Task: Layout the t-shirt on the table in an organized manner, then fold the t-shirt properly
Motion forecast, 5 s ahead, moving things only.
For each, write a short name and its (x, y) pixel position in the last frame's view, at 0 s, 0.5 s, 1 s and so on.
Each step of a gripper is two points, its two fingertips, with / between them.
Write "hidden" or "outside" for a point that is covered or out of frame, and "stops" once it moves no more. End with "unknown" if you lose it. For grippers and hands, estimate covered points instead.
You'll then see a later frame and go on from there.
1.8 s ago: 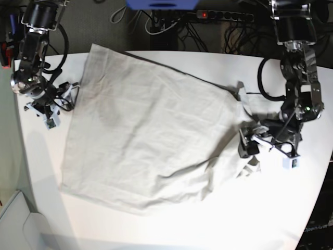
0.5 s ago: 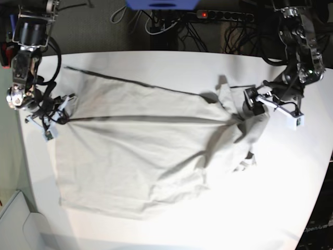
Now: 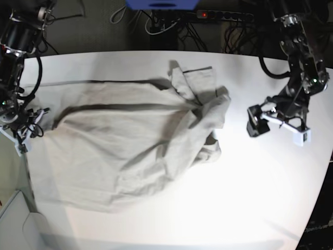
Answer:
light grey t-shirt: (114, 136) (116, 137) (115, 136) (115, 136) (115, 136) (115, 136) (116, 137) (121, 139) (129, 140) (138, 140) (140, 137)
robot's left gripper: (277, 121)/(250, 131) (240, 143)/(217, 157) (228, 151)/(203, 163) (224, 153)/(200, 167) (212, 157)/(187, 168) (219, 156)/(196, 170) (221, 155)/(203, 167) (215, 165)/(214, 166) (269, 198)/(268, 199) (270, 184)/(269, 185) (288, 172)/(287, 172)
robot's right gripper: (36, 133)/(35, 134) (52, 125)/(52, 125) (31, 116)/(30, 117) (38, 111)/(24, 115) (37, 111)/(24, 115) (37, 111)/(24, 115) (38, 111)/(24, 115) (38, 111)/(24, 115) (34, 113)/(21, 117) (58, 106)/(43, 111) (69, 94)/(56, 99)

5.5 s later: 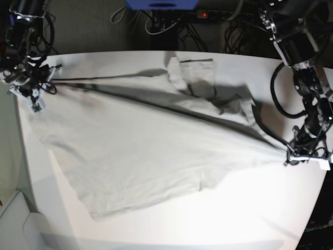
light grey t-shirt: (143, 134) (143, 132) (143, 129) (144, 126) (144, 126) (153, 126) (178, 127) (178, 127) (194, 129) (191, 128) (195, 127)
robot's left gripper: (292, 163)/(291, 163) (277, 115)/(276, 116) (275, 103)/(274, 104) (287, 101)/(271, 112) (270, 144)/(257, 153) (255, 138)/(255, 138) (297, 122)/(297, 122) (297, 116)/(297, 116) (297, 109)/(297, 109) (281, 129)/(281, 129) (250, 177)/(250, 177)
robot's right gripper: (51, 86)/(42, 90) (39, 91)/(31, 94) (39, 96)/(30, 99) (43, 102)/(34, 106) (65, 99)/(55, 103) (62, 94)/(53, 99) (80, 95)/(71, 101) (95, 115)/(86, 120) (112, 149)/(104, 152) (130, 184)/(122, 187) (87, 163)/(78, 168)

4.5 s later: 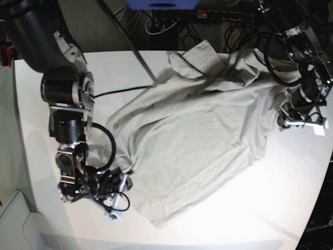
light grey t-shirt: (191, 128) (195, 127) (196, 127) (195, 127) (196, 133) (199, 143) (199, 143) (199, 143) (199, 144) (200, 144) (200, 139)
robot's left gripper: (281, 129)/(281, 129) (250, 177)/(250, 177) (192, 189)/(192, 189) (203, 186)/(203, 186) (231, 173)/(231, 173) (261, 162)/(261, 162) (265, 161)/(265, 161) (265, 161)/(265, 161) (265, 161)/(265, 161) (267, 159)/(266, 159) (268, 155)/(268, 155)
robot's right gripper: (130, 184)/(122, 187) (87, 163)/(78, 168) (54, 132)/(44, 138) (50, 123)/(40, 129) (53, 124)/(43, 129) (104, 121)/(95, 128) (164, 92)/(156, 101) (182, 84)/(182, 85) (193, 84)/(193, 85) (153, 111)/(152, 111) (142, 121)/(141, 122)

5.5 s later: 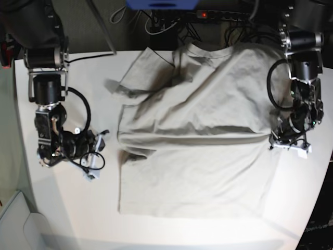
light grey t-shirt: (201, 130) (200, 127) (200, 127) (200, 127) (203, 127) (214, 124) (208, 121) (208, 121) (208, 121) (207, 122) (201, 122)
robot's left gripper: (270, 134)/(270, 134) (275, 124)/(275, 124) (270, 166)/(270, 166) (257, 164)/(257, 164) (267, 154)/(267, 154) (291, 136)/(291, 136) (292, 123)/(292, 123) (303, 148)/(302, 148) (281, 156)/(281, 156) (287, 141)/(287, 141) (295, 126)/(295, 126)
robot's right gripper: (104, 145)/(104, 145) (102, 169)/(101, 170) (138, 124)/(137, 124) (147, 89)/(146, 89) (137, 101)/(137, 101) (121, 133)/(121, 133) (102, 172)/(101, 172) (120, 150)/(119, 151) (149, 92)/(149, 92) (137, 102)/(137, 102) (116, 137)/(115, 137)

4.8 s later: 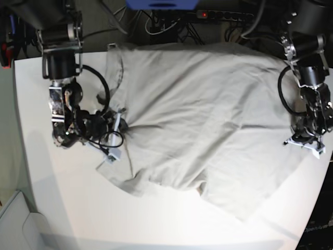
light grey t-shirt: (203, 122) (197, 122) (197, 122) (194, 124) (188, 129) (187, 130) (187, 131) (189, 137) (190, 141) stops
robot's left gripper: (294, 131)/(294, 131) (295, 136)/(295, 136) (289, 117)/(289, 117) (290, 121)/(290, 121) (291, 120)/(291, 120) (289, 114)/(289, 114) (291, 117)/(291, 117) (291, 125)/(291, 125) (297, 140)/(297, 140) (295, 115)/(295, 115) (316, 103)/(300, 109)
robot's right gripper: (123, 127)/(122, 127) (114, 156)/(114, 156) (111, 124)/(111, 125) (117, 118)/(116, 118) (109, 157)/(109, 157) (98, 156)/(98, 156) (102, 113)/(101, 114) (106, 137)/(106, 138) (82, 144)/(80, 145) (85, 96)/(79, 100) (96, 76)/(79, 89)

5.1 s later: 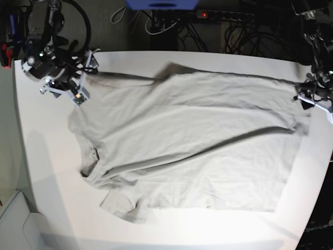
light grey t-shirt: (189, 141) (189, 141) (189, 141) (189, 141) (189, 141) (189, 141) (189, 140) (189, 140) (187, 148) (188, 153) (185, 162)
robot's left gripper: (320, 101)/(304, 107) (329, 85)/(311, 92) (324, 84)/(305, 90) (324, 86)/(305, 92) (318, 91)/(300, 96) (303, 99)/(302, 100) (303, 99)/(302, 99) (303, 99)/(302, 99) (318, 122)/(317, 122) outside (331, 138)/(330, 138)
robot's right gripper: (96, 73)/(78, 86) (94, 69)/(76, 81) (97, 97)/(78, 108) (101, 83)/(84, 93) (101, 79)/(84, 90) (102, 71)/(85, 82) (106, 75)/(89, 85) (106, 80)/(97, 86) (91, 103)/(90, 104) (62, 112)/(61, 113) (44, 143)/(43, 143)

